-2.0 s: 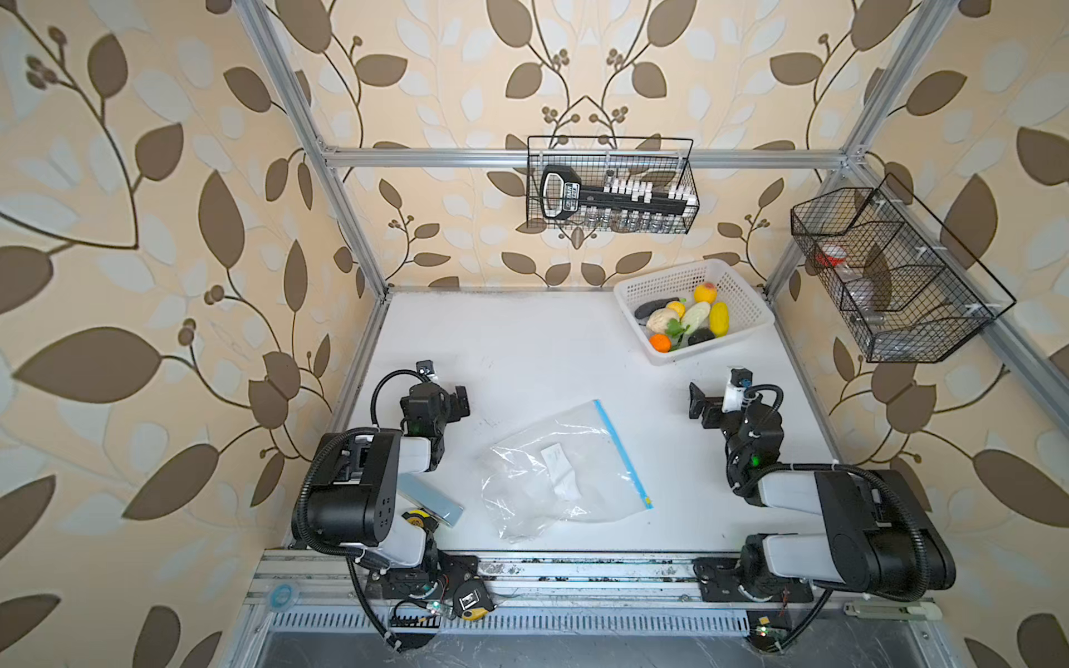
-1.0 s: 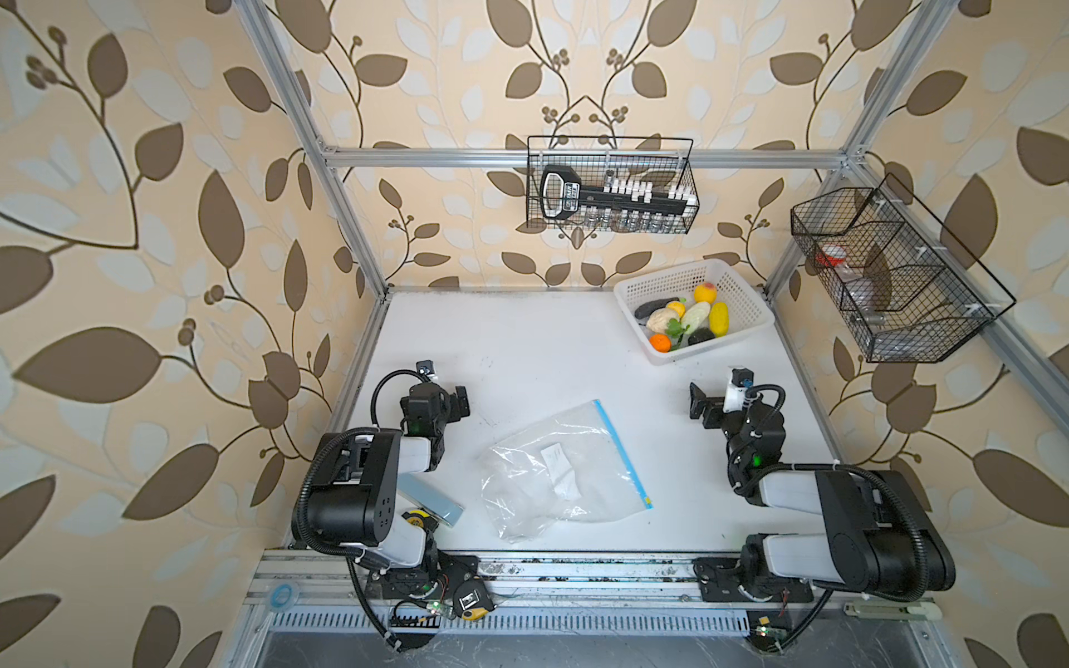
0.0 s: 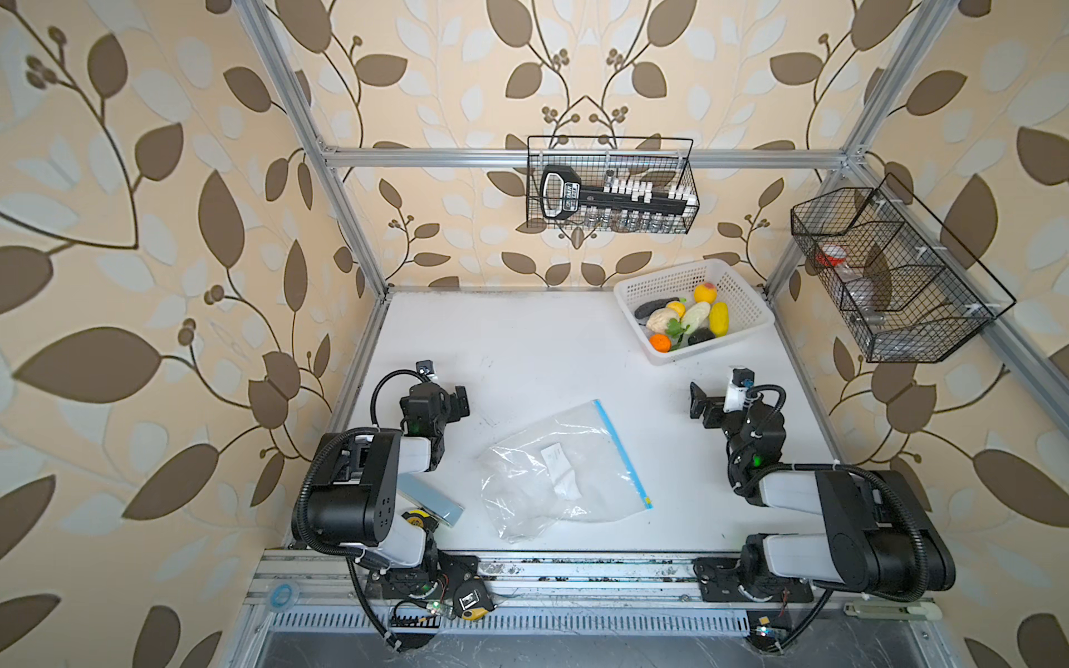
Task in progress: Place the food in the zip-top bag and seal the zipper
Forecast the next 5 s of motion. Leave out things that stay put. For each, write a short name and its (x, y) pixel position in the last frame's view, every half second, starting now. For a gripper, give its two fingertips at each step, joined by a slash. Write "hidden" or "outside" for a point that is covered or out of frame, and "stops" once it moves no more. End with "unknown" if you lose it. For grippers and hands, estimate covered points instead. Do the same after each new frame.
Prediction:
robot's left gripper: (419, 397)/(459, 390) (420, 397)/(459, 390) (417, 383)/(458, 376) (444, 384)/(486, 370) (452, 458)/(489, 432) (463, 490)/(494, 457) (479, 484)/(503, 452) (491, 461)/(513, 430) (498, 427)/(524, 399) (482, 426)/(515, 403) (512, 440)/(544, 426)
robot's right gripper: (693, 385)/(733, 383) (691, 385)/(732, 383) (689, 369)/(735, 369) (642, 407)/(686, 401) (628, 461)/(659, 455) (622, 477)/(646, 470) (621, 481)/(642, 476) (617, 481)/(636, 476) (611, 480)/(629, 476) (628, 480)/(638, 482) (628, 479)/(634, 480)

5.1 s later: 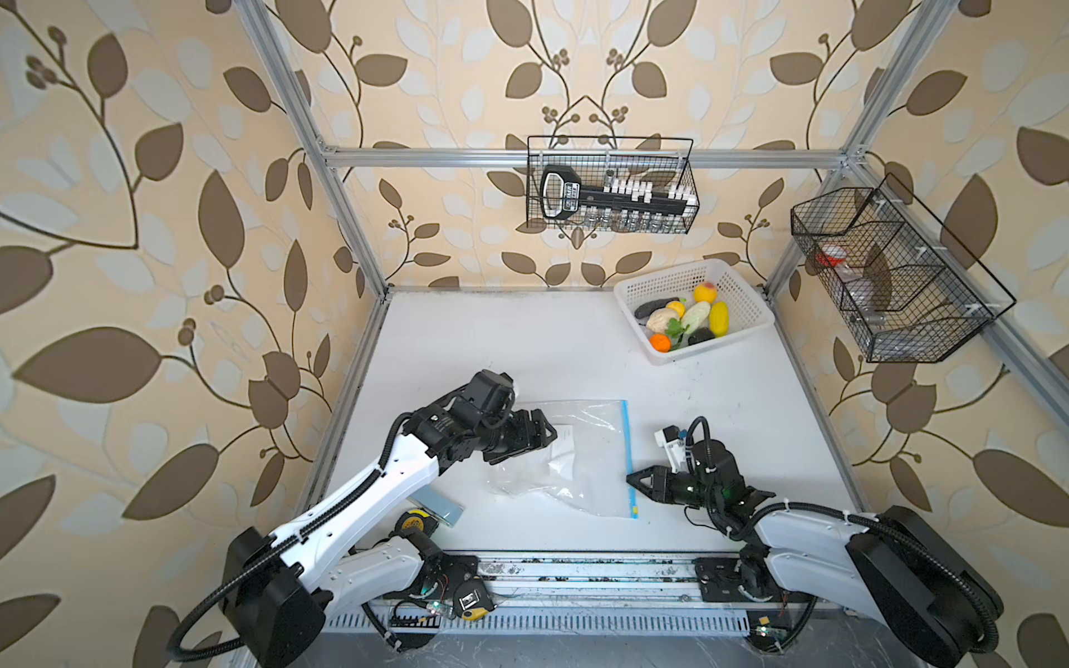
clear zip-top bag with blue zipper: (561, 453) (559, 453) (555, 453) (554, 454) (550, 451) (542, 444) (538, 443) (536, 443) stops
robot's left gripper: (522, 446)/(555, 435) (541, 452)/(574, 442) (543, 453)/(576, 443) (541, 466)/(573, 456) (540, 466)/(572, 456) (558, 439)/(590, 432) (573, 434)/(600, 435) (593, 442)/(610, 446) (596, 440)/(598, 441) (591, 434)/(592, 434) (588, 426)/(589, 426)
robot's right gripper: (628, 480)/(633, 481) (626, 485)/(628, 485) (622, 481)/(625, 482) (618, 487)/(621, 488) (612, 482)/(613, 482) (601, 471)/(601, 471) (597, 467)/(598, 467) (595, 468)/(595, 467) (594, 469)/(595, 469) (599, 463)/(607, 456) (600, 430)/(612, 428)

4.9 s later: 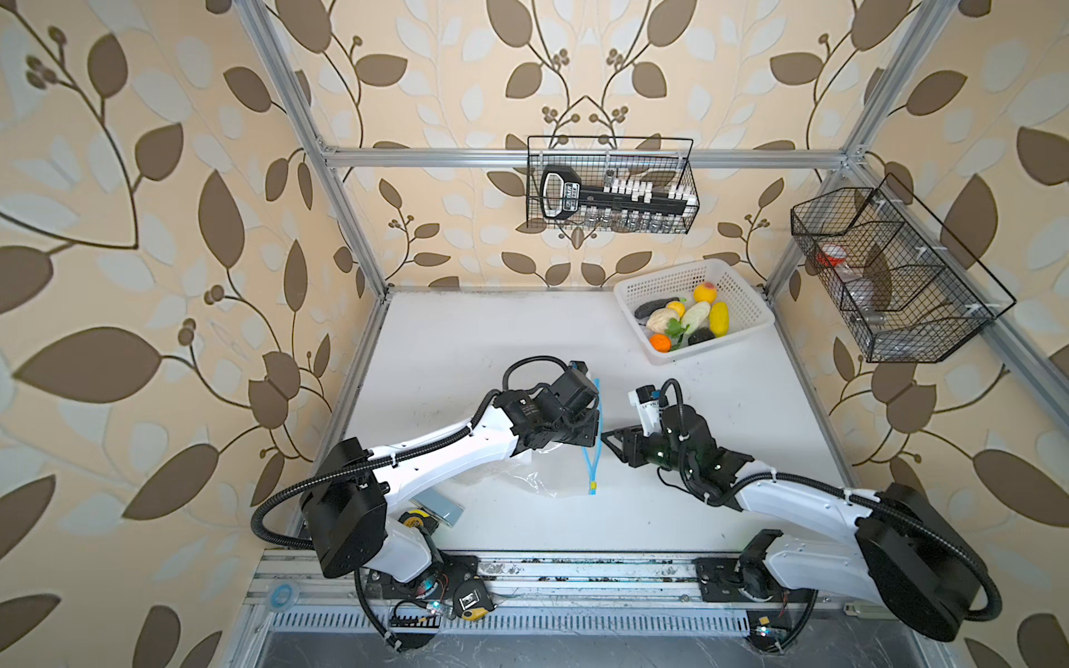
white plastic basket: (693, 309) (693, 309) (693, 309) (693, 309) (693, 309) (692, 310) (692, 312) (694, 327) (696, 343) (697, 355) (695, 360)
white radish with green leaves: (690, 322) (690, 322) (690, 322) hidden hidden hidden (690, 323) (692, 341) (694, 359) (694, 373) (691, 377)
small orange: (660, 342) (660, 342) (660, 342) hidden hidden hidden hidden hidden hidden (652, 385) (648, 389)
yellow-red peach: (705, 294) (705, 294) (705, 294) (705, 294) (705, 294) (705, 295) (705, 297) (713, 315) (721, 333) (726, 347) (724, 350)
oblong yellow vegetable: (718, 317) (718, 317) (718, 317) (718, 317) (718, 317) (718, 318) (719, 320) (723, 341) (728, 361) (731, 377) (728, 382)
robot's left gripper: (588, 427)/(589, 427) (582, 424)/(583, 424) (574, 414)/(575, 414) (571, 411)/(572, 411) (576, 410)/(577, 410) stops
robot's right gripper: (602, 436)/(614, 434) (597, 427)/(610, 427) (600, 428)/(613, 428) (604, 424)/(621, 424) (649, 349)/(670, 351) (643, 333)/(665, 333) (633, 344)/(645, 343) (623, 349)/(630, 349) (619, 361)/(626, 361) (626, 377)/(633, 377) (619, 389)/(625, 389)

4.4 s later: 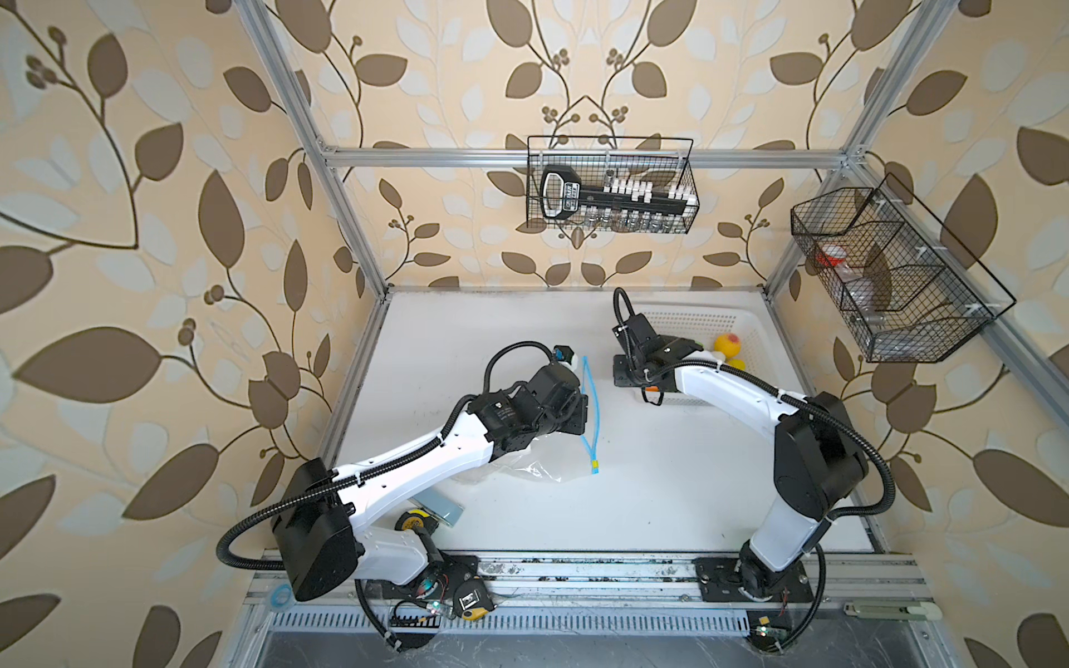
robot's right gripper: (625, 373)/(631, 373) (620, 388)/(626, 388) (613, 390)/(625, 390) (625, 374)/(641, 375) (700, 353)/(715, 360) (706, 358)/(723, 371) (698, 366)/(716, 381) (695, 367)/(713, 383) (695, 367)/(710, 380) (700, 352)/(713, 364) (702, 348)/(715, 362)

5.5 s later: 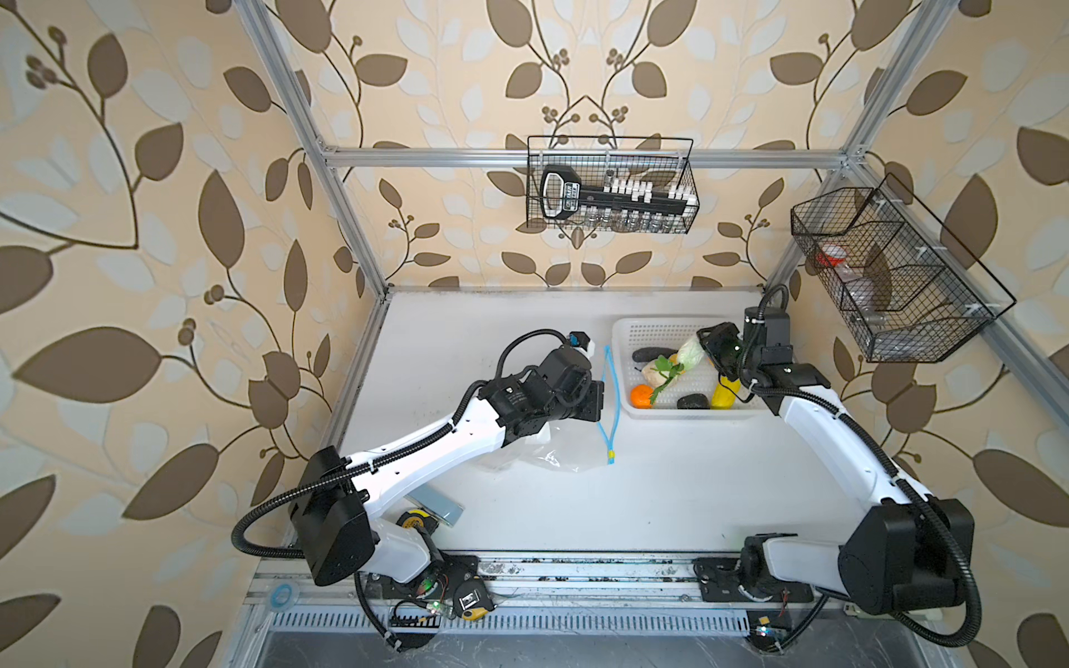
white radish with green leaves: (681, 359) (662, 358) (648, 354) (641, 369) (636, 371) (631, 374) (624, 379) (618, 387) (614, 390) (561, 428) (546, 438)
robot's right gripper: (701, 332)/(710, 347) (682, 328)/(689, 342) (665, 323)/(671, 336) (657, 340)/(664, 351) (649, 342)/(658, 351) (645, 346)/(655, 355) (632, 348)/(644, 355) (621, 354)/(634, 360) stops

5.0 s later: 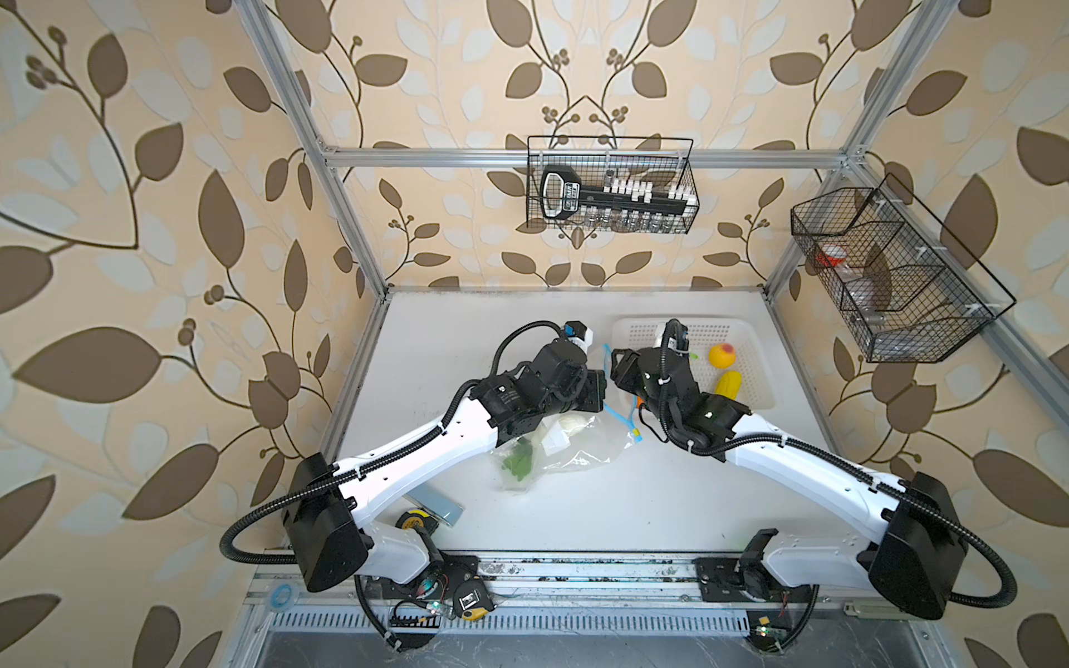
beige round food: hidden (660, 372) (660, 372) (660, 372) (660, 372) (660, 371) (660, 371) (661, 369) (665, 362) (661, 372) (645, 389)
robot's right gripper: (615, 352)/(637, 362) (655, 349)/(676, 360) (663, 355)/(686, 365) (659, 369)/(683, 380) (651, 369)/(682, 385) (649, 365)/(679, 381) (650, 362)/(674, 376) (654, 361)/(675, 374) (660, 356)/(681, 369) (670, 362)/(692, 374) (641, 386)/(664, 392)

